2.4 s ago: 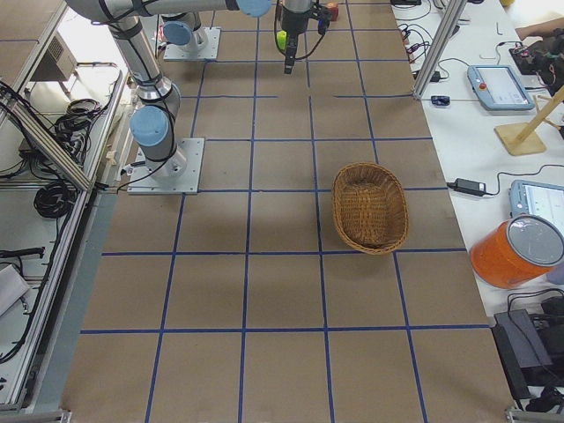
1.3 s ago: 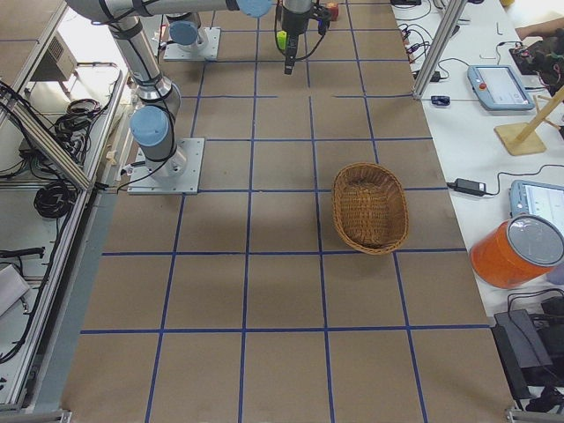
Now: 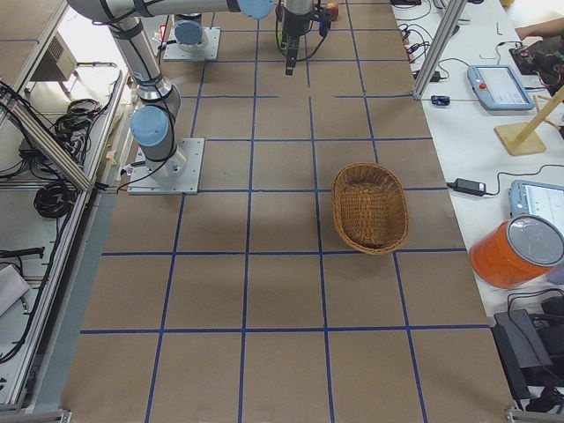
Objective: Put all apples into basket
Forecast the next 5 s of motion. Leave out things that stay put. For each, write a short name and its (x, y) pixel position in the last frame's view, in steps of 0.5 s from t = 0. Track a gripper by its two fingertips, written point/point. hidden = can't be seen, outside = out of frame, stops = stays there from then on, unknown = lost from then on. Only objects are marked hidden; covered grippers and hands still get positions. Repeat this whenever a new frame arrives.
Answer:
green apple: (283, 40) (292, 56) (300, 72) (308, 87) (308, 88) (308, 89) (308, 89) (308, 89) (308, 89) (319, 90) (334, 92)
dark purple apple: (283, 11) hidden hidden hidden hidden hidden hidden hidden (283, 11) (288, 8) (295, 4)
robot's left gripper: (284, 37)/(283, 47) (293, 34)/(295, 43) (307, 53)/(312, 62) (304, 82)/(310, 93) (308, 61)/(315, 73) outside/(305, 11) outside outside/(285, 4) (287, 8)/(283, 17) (283, 12)/(280, 19) (288, 5)/(285, 11)
robot's right gripper: (290, 57)/(289, 74) (290, 58)/(289, 75) (290, 61)/(288, 79) (289, 66)/(287, 83) (297, 71)/(295, 89) (309, 79)/(308, 95) (307, 67)/(306, 81) (306, 71)/(305, 85) (306, 78)/(305, 92) (309, 81)/(307, 94) (323, 78)/(320, 91)

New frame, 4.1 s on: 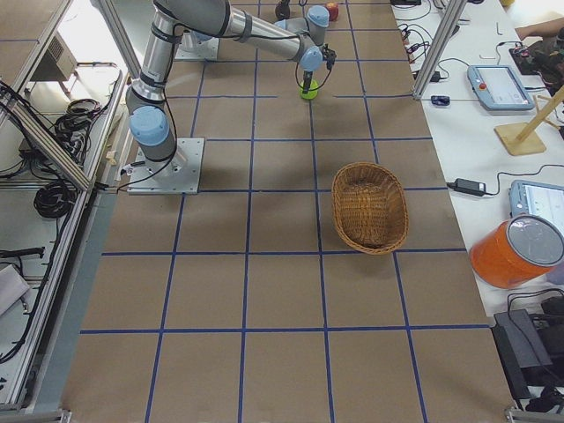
green apple: (308, 89) (323, 91) (338, 92) (348, 128) (357, 177) (365, 222) (367, 227) stops
dark purple apple: (283, 11) (290, 7) (297, 2) (300, 24) (302, 56) (304, 86) hidden hidden hidden (305, 88) (305, 88)
robot's left gripper: (286, 11)/(282, 19) (283, 12)/(279, 18) (294, 1)/(291, 7) (308, 13)/(310, 21) (308, 58)/(313, 67) (302, 81)/(307, 91) (310, 60)/(317, 71) (325, 7)/(330, 17) outside outside/(337, 6) (331, 10)/(328, 18)
robot's right gripper: (306, 79)/(305, 93) (311, 81)/(309, 93) (332, 80)/(328, 93) (357, 123)/(354, 139) (360, 180)/(360, 199) (363, 212)/(364, 232) (368, 207)/(370, 230) (359, 133)/(362, 153) (323, 74)/(323, 91) (307, 69)/(305, 84) (305, 74)/(302, 89)

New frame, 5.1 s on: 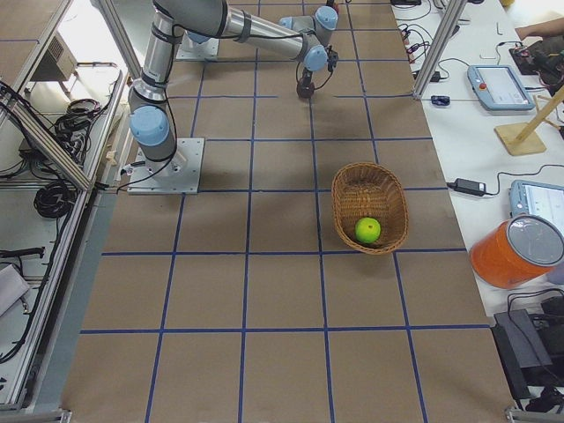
dark purple apple: (305, 88) (305, 88) (319, 101) (336, 116) (347, 139) (353, 169) (360, 198) (362, 207) stops
red apple: (330, 11) (332, 8) hidden hidden hidden hidden (300, 88) stops
robot's left gripper: (330, 10)/(327, 18) (331, 8)/(329, 15) (321, 15)/(322, 21) (310, 42)/(314, 50) (300, 76)/(304, 86) (297, 75)/(303, 87) (294, 41)/(302, 52) outside/(288, 8) outside outside outside
robot's right gripper: (304, 75)/(302, 90) (305, 79)/(302, 94) (310, 77)/(308, 90) (334, 96)/(332, 109) (353, 145)/(355, 161) (363, 181)/(366, 198) (362, 194)/(365, 210) (360, 195)/(362, 215) (352, 149)/(353, 170) (330, 84)/(328, 102) (314, 74)/(310, 89)

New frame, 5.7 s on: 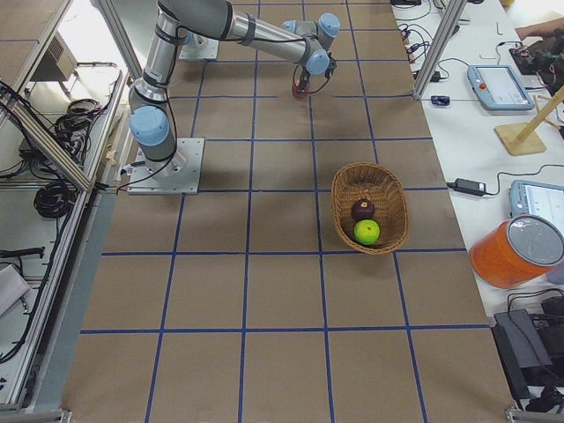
red apple: (300, 88) (300, 88) (321, 110) (345, 135) (356, 154) (358, 168) (360, 183) stops
robot's right gripper: (302, 78)/(297, 93) (301, 81)/(297, 95) (318, 78)/(314, 90) (347, 116)/(344, 131) (360, 163)/(362, 179) (357, 177)/(359, 194) (356, 177)/(358, 196) (346, 146)/(347, 168) (311, 73)/(307, 93) (293, 57)/(289, 74) (291, 60)/(288, 77)

